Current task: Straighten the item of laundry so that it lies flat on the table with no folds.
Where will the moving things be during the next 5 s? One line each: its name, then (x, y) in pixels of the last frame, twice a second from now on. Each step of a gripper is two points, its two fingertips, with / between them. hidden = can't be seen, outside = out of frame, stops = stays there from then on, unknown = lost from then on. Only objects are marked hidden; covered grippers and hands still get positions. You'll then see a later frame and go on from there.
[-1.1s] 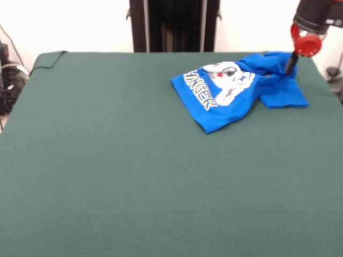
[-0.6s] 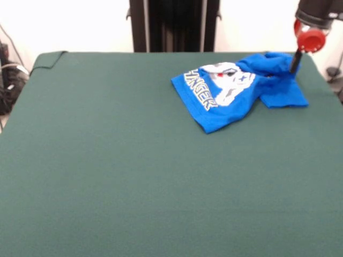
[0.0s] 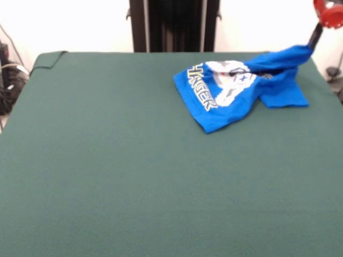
blue printed T-shirt: (243, 84) (245, 80) (246, 75) (257, 49) (250, 43) (245, 58) (244, 61) stops
gripper: (310, 45)/(310, 45) (303, 25)/(303, 25) outside outside outside outside outside outside outside (248, 17)/(242, 8) (242, 45)/(237, 35)

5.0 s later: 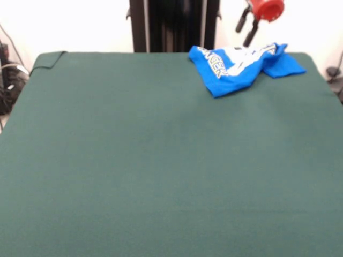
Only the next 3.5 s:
blue printed T-shirt: (244, 61) (244, 61) (244, 61) (244, 62) (242, 63) (235, 68) (215, 82) (197, 97)
gripper: (242, 44)/(237, 34) (243, 75)/(236, 64) (236, 90)/(228, 79) (227, 94)/(220, 83) (220, 92)/(220, 92) (205, 93)/(205, 93) (172, 103)/(172, 103) (127, 128)/(127, 128)

